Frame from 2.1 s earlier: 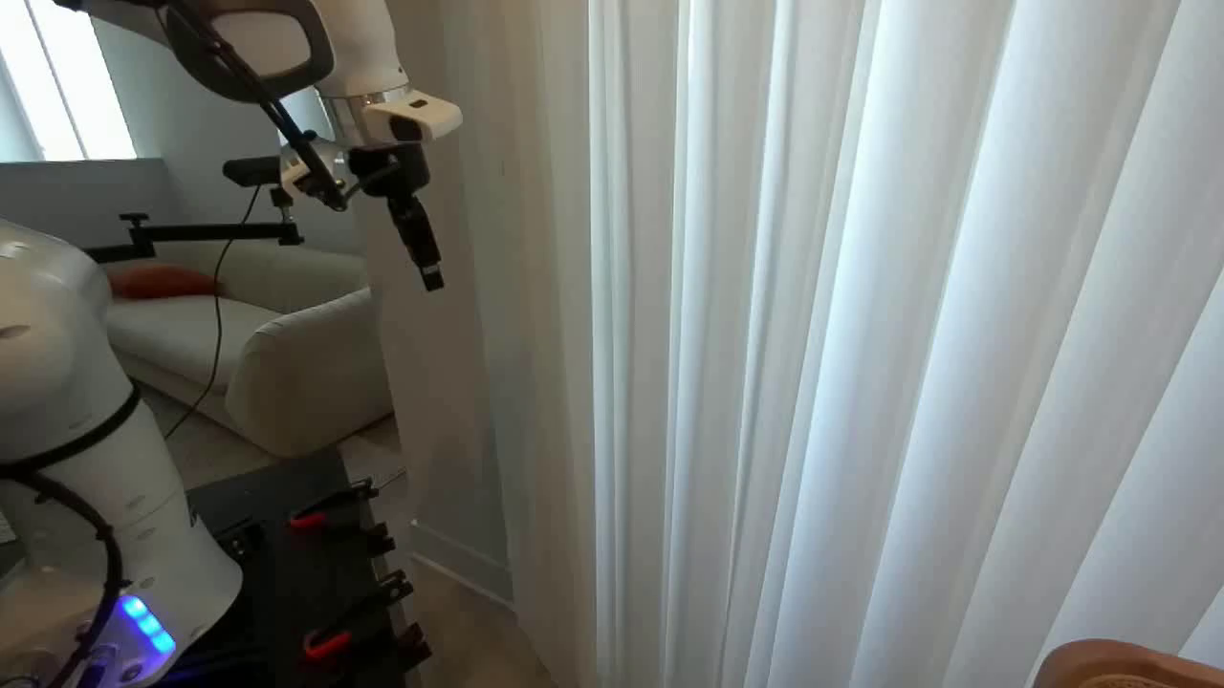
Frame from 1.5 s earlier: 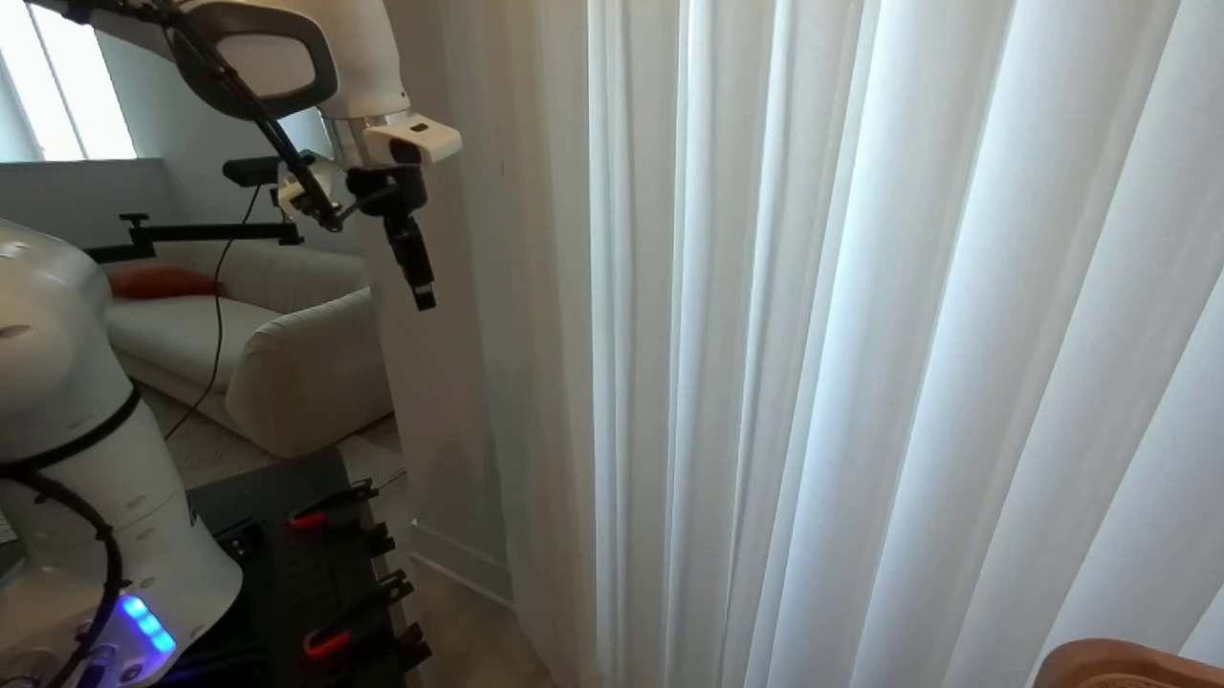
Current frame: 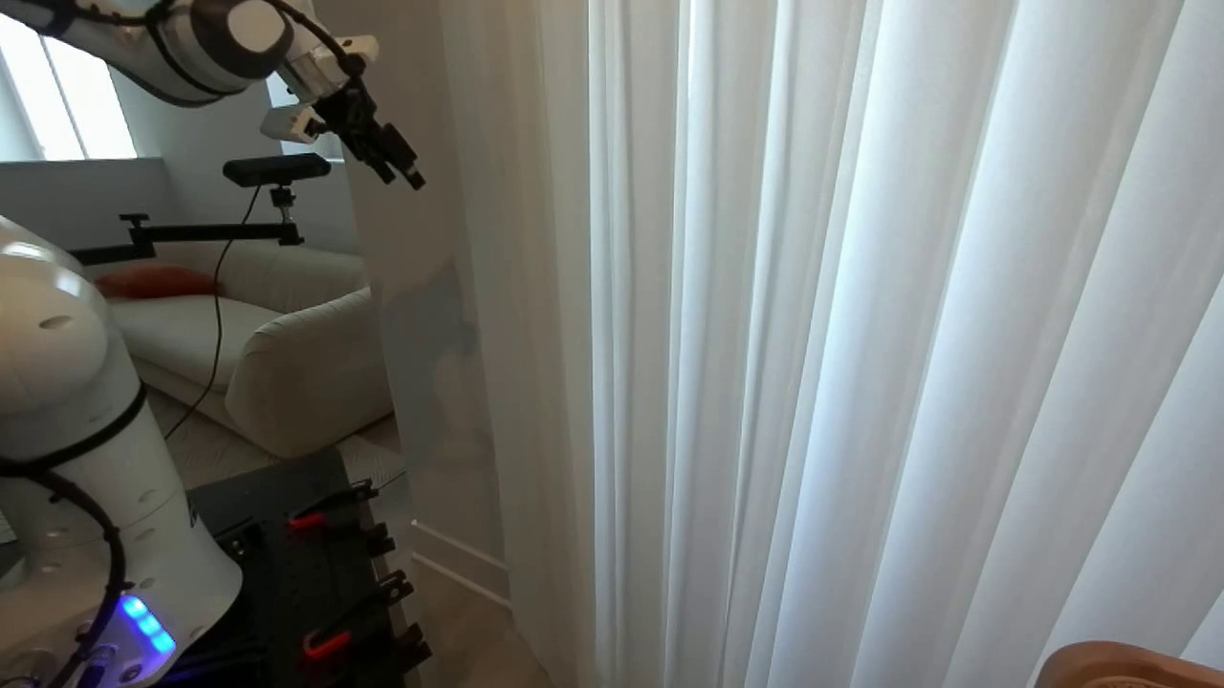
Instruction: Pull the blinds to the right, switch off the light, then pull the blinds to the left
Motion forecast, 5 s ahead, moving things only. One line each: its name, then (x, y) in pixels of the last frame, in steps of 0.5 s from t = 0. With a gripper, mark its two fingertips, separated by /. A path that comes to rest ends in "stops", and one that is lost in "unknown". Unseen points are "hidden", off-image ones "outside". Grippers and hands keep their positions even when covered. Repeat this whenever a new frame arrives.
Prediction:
gripper: (421, 186)/(393, 181) (418, 148)/(391, 148) (419, 122)/(406, 123) (423, 104)/(423, 104) (427, 83)/(427, 83) (446, 75)/(446, 75) (476, 93)/(476, 93) (461, 126)/(461, 126) (425, 140)/(425, 141) (452, 103)/(452, 103) (466, 75)/(466, 75)

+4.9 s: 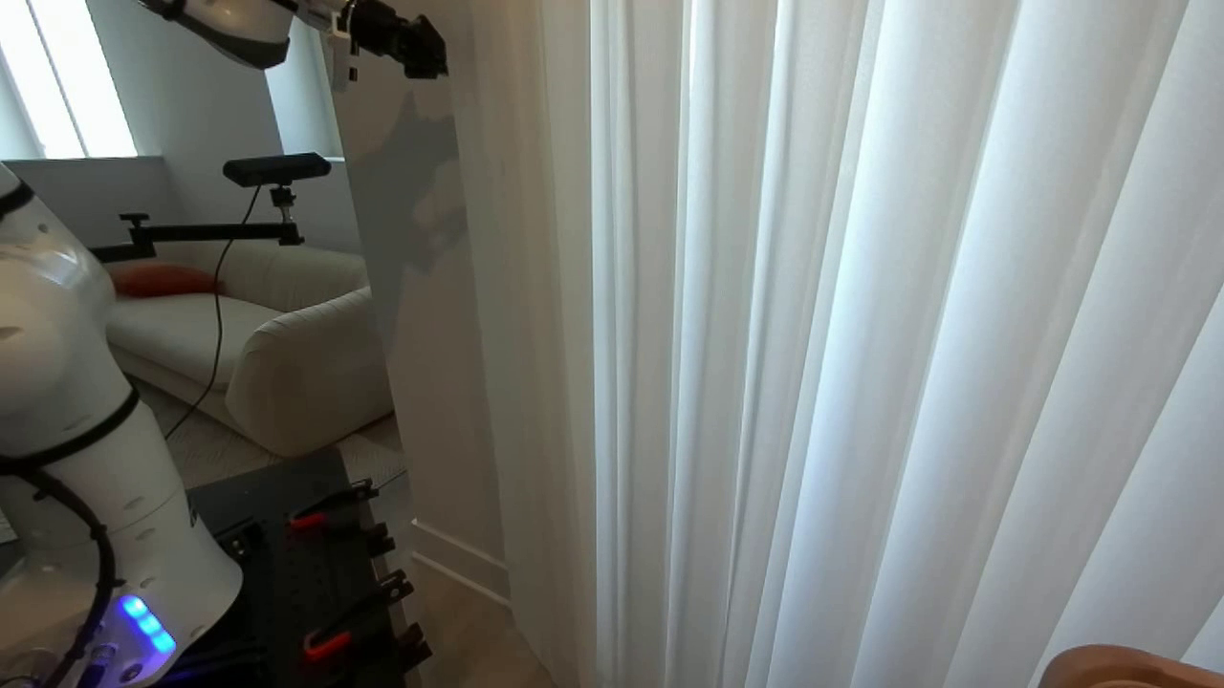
gripper: (465, 76)/(465, 77) (461, 75)/(461, 75) (458, 67)/(458, 74) (471, 43)/(475, 75) (483, 53)/(484, 87) (491, 56)/(490, 86) (503, 55)/(501, 83) (510, 63)/(510, 75) (507, 69)/(507, 71) (524, 64)/(524, 66) (580, 60)/(579, 61)

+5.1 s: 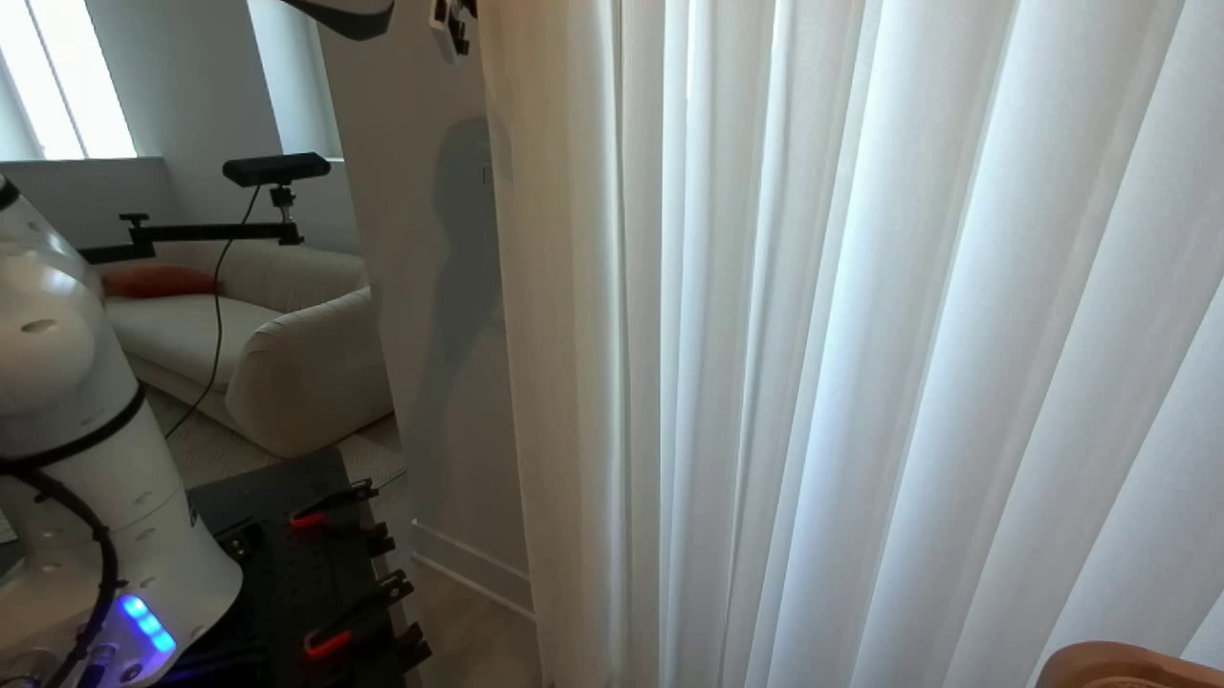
white vertical blinds: (865, 336) (877, 338) (898, 339) (926, 342) (955, 346) (980, 348) (1001, 350) (1014, 350) (993, 346) (962, 350) (962, 359)
gripper: (589, 61)/(588, 63) (612, 65)/(611, 66) (667, 55)/(665, 56) (738, 39)/(736, 40) (803, 26)/(800, 27) outside outside outside (789, 57)/(785, 58) (735, 72)/(731, 73) (798, 65)/(793, 66)

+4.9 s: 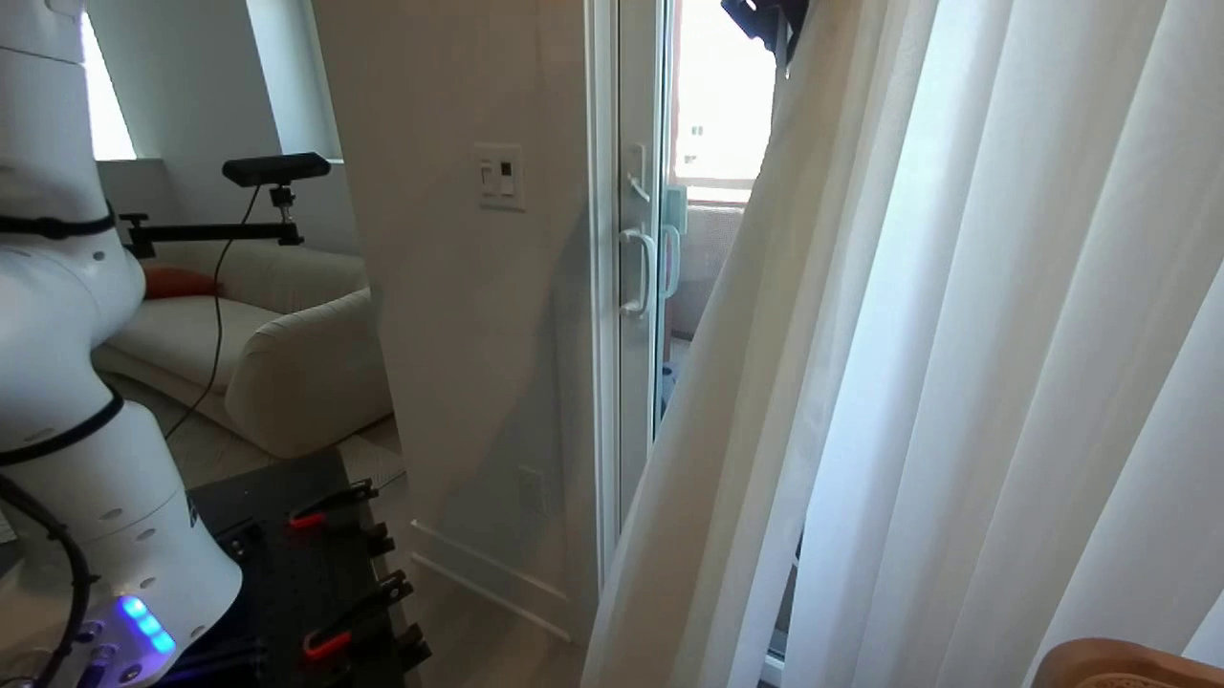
white vertical blinds: (956, 361) (1001, 347) (1011, 348) (1019, 351) (1024, 354) (1013, 351) stops
gripper: (789, 65)/(784, 65) (835, 63)/(829, 63) (868, 59)/(862, 60) (878, 58)/(873, 58) (862, 78)/(839, 74) (804, 116)/(757, 113) (740, 115)/(689, 116) (677, 112)/(622, 112) (590, 108)/(531, 106) (489, 122)/(429, 121) (386, 170)/(333, 169)

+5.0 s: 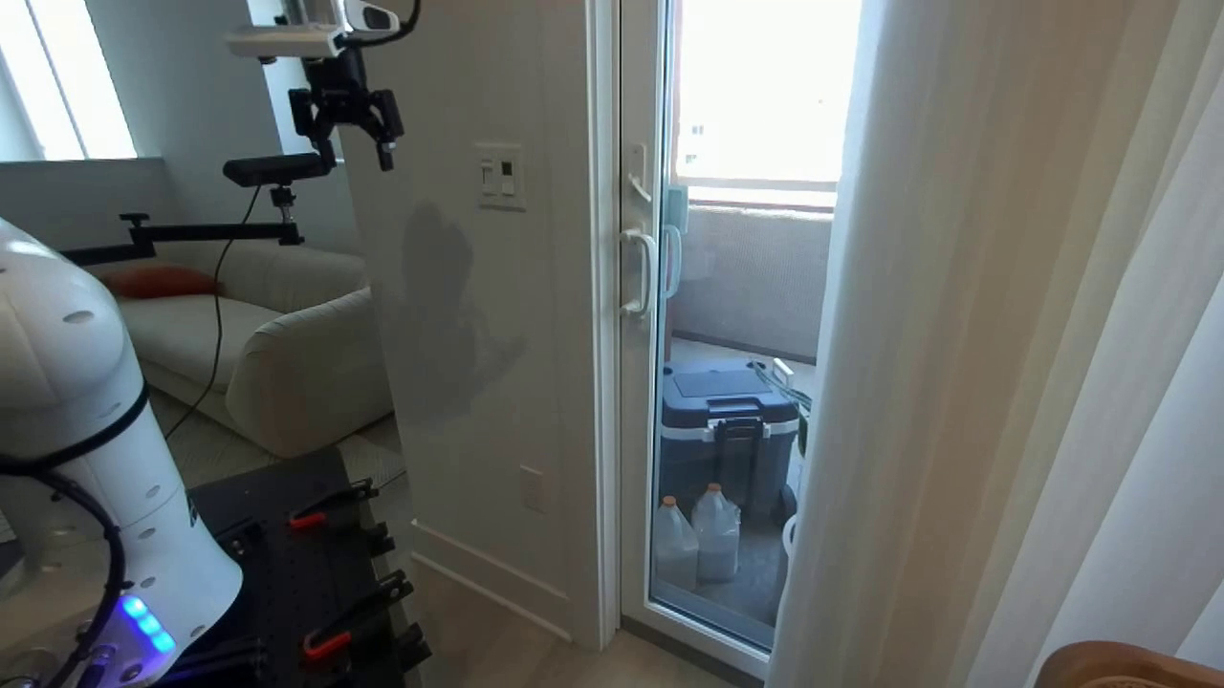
gripper: (386, 170)/(333, 169) (363, 188)/(326, 191) (402, 180)/(376, 188) (405, 188)/(393, 192) (415, 187)/(415, 187) (440, 188)/(440, 188) (454, 194)/(454, 194) (465, 188)/(465, 188) (469, 187)/(469, 187) stops

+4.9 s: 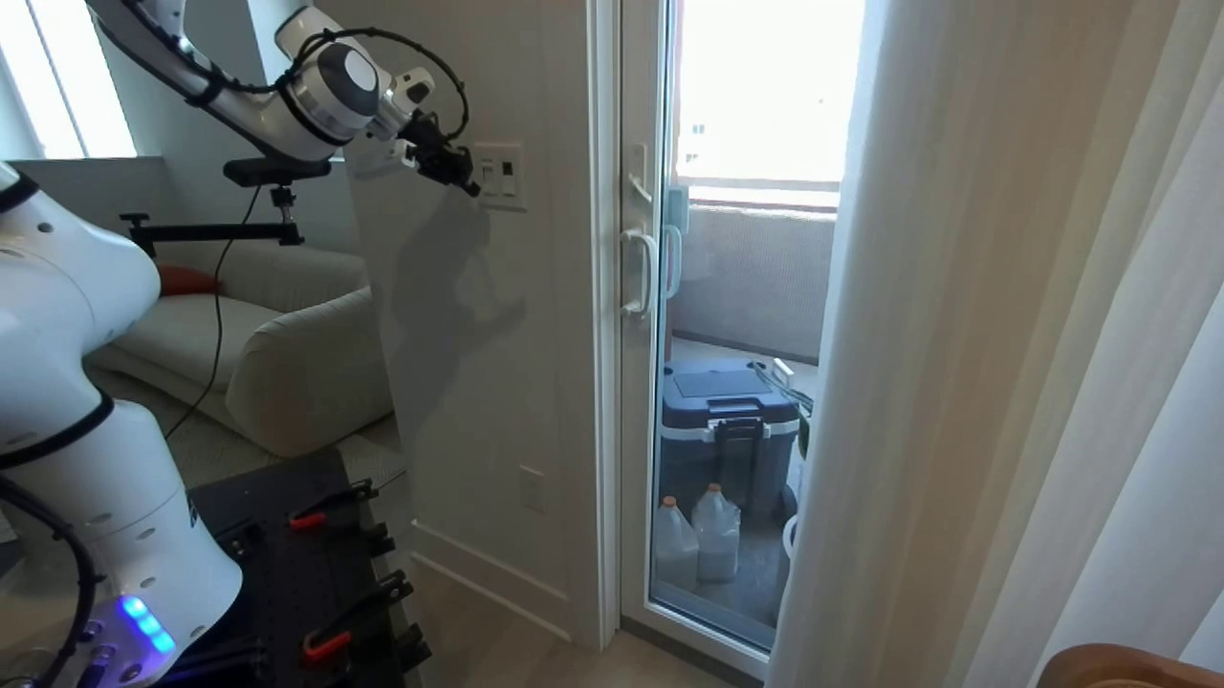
gripper: (477, 191)/(476, 191) (479, 193)/(479, 193) (480, 196)/(480, 196) (478, 206)/(464, 209) (474, 207)/(455, 209) (434, 195)/(415, 200) (433, 172)/(429, 181) (451, 140)/(456, 156) (504, 111)/(511, 132) (527, 127)/(521, 147) (524, 143)/(504, 159)

